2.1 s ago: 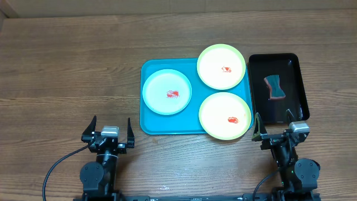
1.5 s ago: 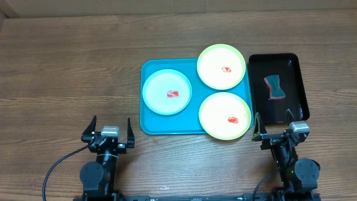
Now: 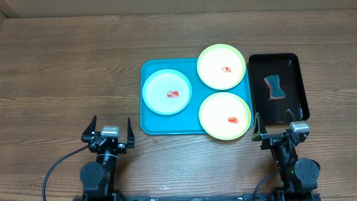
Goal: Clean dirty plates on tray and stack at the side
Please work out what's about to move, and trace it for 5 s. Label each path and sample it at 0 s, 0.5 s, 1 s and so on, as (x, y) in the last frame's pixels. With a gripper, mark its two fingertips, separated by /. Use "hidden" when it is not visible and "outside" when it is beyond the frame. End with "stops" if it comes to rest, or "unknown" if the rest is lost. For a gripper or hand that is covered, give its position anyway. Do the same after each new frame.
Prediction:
robot's left gripper: (96, 117)/(127, 119) (96, 117)/(127, 119) (96, 117)/(127, 119) (96, 117)/(127, 119) (96, 117)/(127, 119) (97, 117)/(128, 119) (96, 115)/(128, 117) (92, 94)/(125, 97) (106, 62)/(134, 65) (124, 67)/(145, 66) (129, 65)/(150, 60)
robot's right gripper: (257, 114)/(286, 111) (257, 114)/(286, 111) (257, 114)/(286, 111) (257, 114)/(286, 111) (257, 114)/(286, 111) (257, 114)/(286, 111) (256, 114)/(283, 112) (268, 88)/(300, 88) (271, 79)/(301, 85) (263, 91)/(285, 93) (272, 86)/(286, 85)

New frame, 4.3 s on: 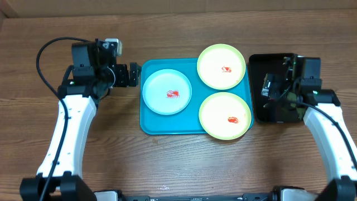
green and pink sponge: (274, 88) (274, 88) (274, 88) (274, 84) (274, 79) (273, 75) (268, 75) (266, 75) stops
robot's left gripper: (114, 68)/(139, 68) (130, 63)/(151, 60) (132, 68)/(151, 63) (131, 58)/(152, 53) (135, 59)/(156, 53) (134, 58)/(157, 53) (136, 64)/(157, 60) (144, 85)/(159, 83) (142, 90)/(149, 89) (144, 93)/(148, 92) (149, 93)/(149, 93)
robot's right gripper: (265, 85)/(290, 89) (273, 80)/(289, 80) (268, 87)/(280, 86) (270, 89)/(273, 89) (274, 85)/(275, 86) (274, 72)/(274, 72) (267, 74)/(267, 74) stops

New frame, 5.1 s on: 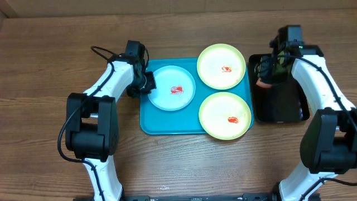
light blue plate: (171, 88) (173, 85) (174, 84) (174, 84) (174, 84) (175, 82) (176, 82) (177, 81) (178, 81) (178, 82) (178, 86)
green and pink sponge: (264, 75) (211, 61) (182, 70) (179, 83) (173, 87) (174, 88) (181, 81) (183, 80) (180, 87) (187, 77) (188, 86)
robot's left gripper: (149, 92)/(149, 92) (150, 89)/(150, 89) (152, 88)/(152, 88) (152, 88)/(152, 88) stops
robot's right gripper: (264, 75)/(264, 75) (220, 54)/(220, 54) (181, 74)/(181, 74) (178, 83)/(178, 83) (178, 84)/(178, 84) (176, 79)/(176, 79) (185, 79)/(185, 79) (171, 85)/(171, 85) (183, 83)/(183, 83) (190, 72)/(190, 72) (187, 90)/(187, 90)

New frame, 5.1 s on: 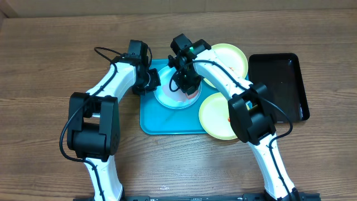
light blue plate: (177, 87) (178, 84) (178, 84) (170, 81) (167, 79) (163, 71) (160, 56) (154, 60) (146, 69) (109, 77) (102, 88)
green and pink sponge: (189, 88) (172, 83) (186, 76) (218, 54) (245, 39) (254, 39) stops
robot's left gripper: (155, 88)/(155, 87) (155, 87)/(155, 87) (155, 87)/(155, 87) (149, 83)/(149, 83) (142, 76)/(142, 76) (145, 64)/(145, 64) (146, 48)/(146, 48) (151, 53)/(151, 53) (132, 67)/(132, 67) (76, 90)/(76, 90) (82, 111)/(90, 104)
robot's right gripper: (185, 90)/(185, 90) (172, 82)/(172, 82) (194, 78)/(194, 78) (216, 44)/(216, 44) (246, 38)/(246, 38) (254, 39)/(254, 39) stops

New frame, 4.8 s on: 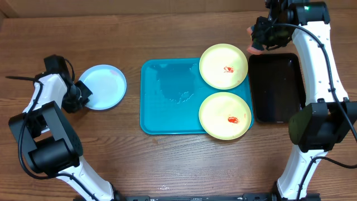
yellow plate: (224, 66) (224, 66) (224, 66) (224, 66) (224, 66) (222, 68) (204, 71) (182, 76) (185, 80) stops
green and pink sponge: (255, 41) (255, 41) (255, 41) (255, 41) (255, 41) (255, 41) (247, 40) (221, 50) (198, 70) (194, 77) (188, 83)
robot's left gripper: (84, 105)/(86, 104) (78, 99)/(90, 91) (156, 50)/(174, 49) (191, 53)/(207, 55) (196, 63)/(204, 65) (199, 63)/(200, 63) (177, 69)/(177, 69) (162, 84)/(162, 84) (161, 84)/(161, 84) (163, 84)/(163, 84) (164, 83)/(164, 83)
robot's right gripper: (255, 40)/(255, 40) (255, 40)/(255, 40) (255, 40)/(255, 40) (255, 40)/(255, 40) (255, 40)/(255, 40) (255, 40)/(255, 40) (253, 40)/(253, 40) (211, 53)/(211, 53) (196, 71)/(196, 71) (194, 79)/(194, 79) (180, 87)/(180, 87)

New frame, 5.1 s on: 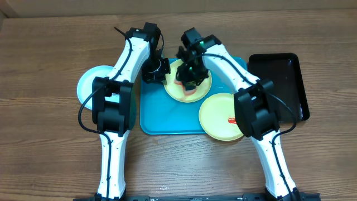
yellow plate: (187, 80) (188, 80) (187, 80) (188, 79) (187, 79) (187, 78) (187, 77) (186, 76) (180, 73) (173, 70) (162, 58)
green and pink sponge: (187, 84) (197, 70) (182, 88) (200, 69) (201, 69) (201, 68) (205, 67) (211, 65) (226, 55) (242, 45) (247, 46)
robot's left gripper: (165, 83)/(165, 83) (166, 83)/(166, 83) (165, 83)/(165, 83) (165, 82)/(165, 82) (165, 81)/(165, 81) (165, 81)/(165, 81) (165, 81)/(165, 81) (163, 78)/(167, 77) (167, 78)/(167, 78) (151, 69)/(151, 69) (144, 55)/(144, 55)
robot's right gripper: (187, 85)/(187, 85) (193, 71)/(193, 71) (182, 89)/(182, 89) (197, 69)/(197, 69) (183, 88)/(183, 88) (200, 68)/(200, 68) (187, 89)/(187, 89) (204, 62)/(204, 62) (219, 55)/(219, 55) (241, 46)/(241, 46) (248, 47)/(248, 47)

